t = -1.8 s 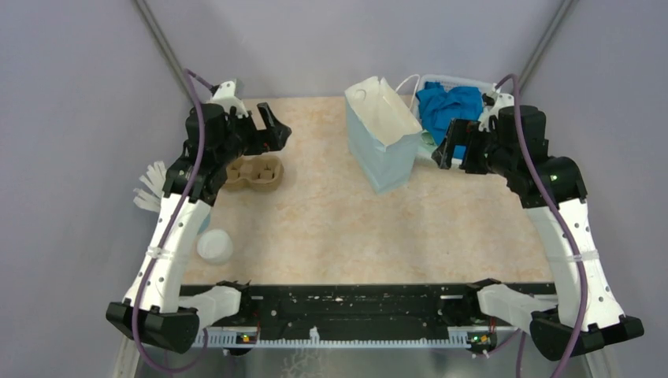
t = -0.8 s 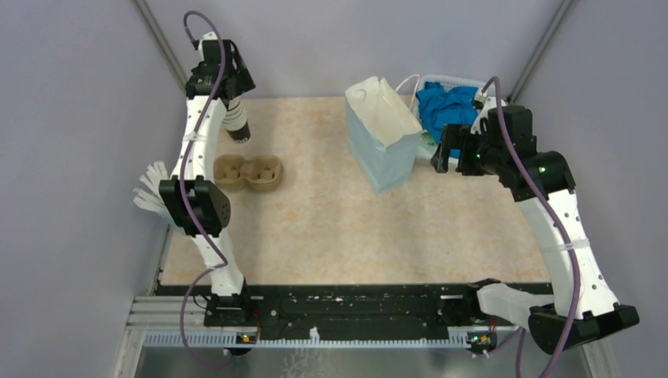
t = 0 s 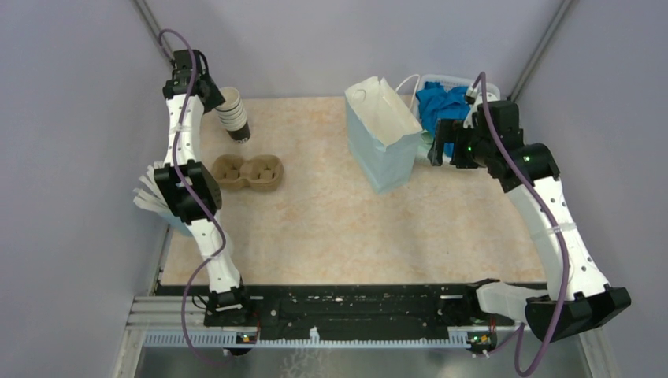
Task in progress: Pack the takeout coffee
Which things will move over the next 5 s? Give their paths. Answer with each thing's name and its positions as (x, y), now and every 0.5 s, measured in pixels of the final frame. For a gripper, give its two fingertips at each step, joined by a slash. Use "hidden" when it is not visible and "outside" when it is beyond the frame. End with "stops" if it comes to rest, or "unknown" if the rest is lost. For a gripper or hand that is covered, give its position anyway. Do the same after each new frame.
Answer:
dark paper coffee cup: (231, 108) (231, 108) (232, 108) (232, 106) (229, 100) (222, 78) (291, 133) (352, 198) (363, 217) stops
robot's left gripper: (210, 109)/(219, 104) (212, 106)/(216, 104) (214, 106)/(216, 105) (215, 104)/(215, 104) (212, 101)/(212, 101) (201, 79)/(201, 79) (282, 98)/(282, 98) (345, 208)/(345, 208) (351, 206)/(351, 206) (333, 212)/(350, 214) (265, 215)/(295, 209)
robot's right gripper: (430, 154)/(465, 155) (429, 155)/(463, 155) (428, 155)/(462, 155) (428, 155)/(461, 155) (428, 155)/(461, 155) (426, 155)/(459, 155) (426, 160)/(459, 160) (439, 182)/(473, 181) (443, 198)/(477, 197) (443, 203)/(477, 201) (434, 209)/(465, 205)

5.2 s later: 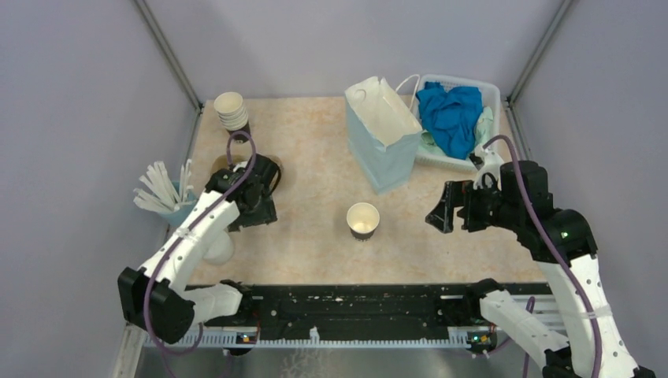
robot's left gripper: (240, 228)/(265, 222) (227, 237)/(244, 232) (222, 234)/(228, 232) stops

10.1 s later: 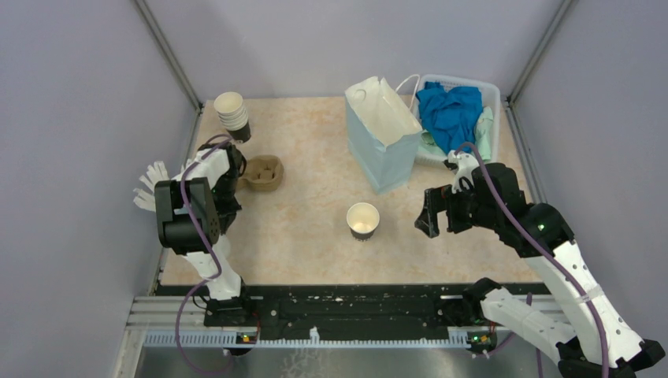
white plastic cup lid: (214, 245) (234, 229) (264, 204) (329, 154) (345, 142) (344, 146) (343, 148) (342, 148) (343, 149) (345, 152) (347, 157)
robot's left gripper: (221, 233)/(221, 233) (217, 225)/(217, 225) (258, 206)/(258, 206) (330, 144)/(330, 144) (338, 133)/(338, 133) (339, 138)/(339, 138) (340, 138)/(340, 138) (341, 139)/(341, 139) stops
robot's right gripper: (416, 222)/(446, 213) (417, 223)/(446, 213) (418, 223)/(448, 214) (386, 189)/(404, 186) (362, 141)/(369, 146) (353, 141)/(361, 150) (345, 147)/(353, 156) (344, 147)/(353, 158) (343, 146)/(351, 156) (343, 146)/(350, 156) (343, 151)/(352, 161)

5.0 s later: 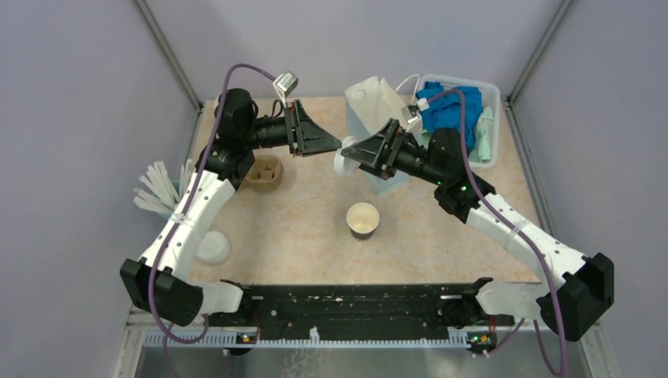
white plastic cup lid: (347, 157) (359, 194) (366, 226) (366, 219) stops
robot's left gripper: (340, 145)/(341, 142) (321, 177)/(335, 170) (310, 212)/(327, 203) (306, 217)/(324, 209) (306, 218)/(325, 211) (306, 218)/(325, 211) (306, 219)/(325, 212) (330, 213)/(345, 205) (342, 214)/(355, 205) stops
robot's right gripper: (343, 151)/(352, 161) (358, 196)/(381, 198) (355, 230)/(382, 217) (354, 222)/(382, 209) (352, 221)/(379, 208) (352, 222)/(379, 209) (348, 215)/(376, 201) (379, 218)/(404, 218) (372, 213)/(386, 222) stops

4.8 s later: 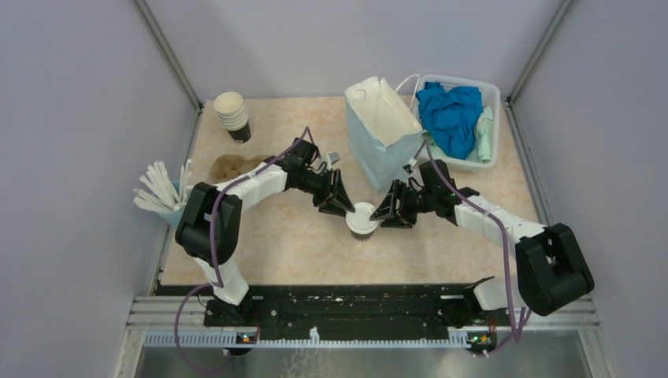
robot's left gripper: (348, 214)/(355, 210) (340, 209)/(351, 203) (346, 219)/(349, 217) (346, 220)/(348, 219) (346, 223)/(348, 222) (342, 225)/(348, 223) (331, 212)/(349, 206) (352, 207)/(362, 203) (350, 217)/(355, 215) (346, 233)/(356, 229) (345, 235)/(355, 229)

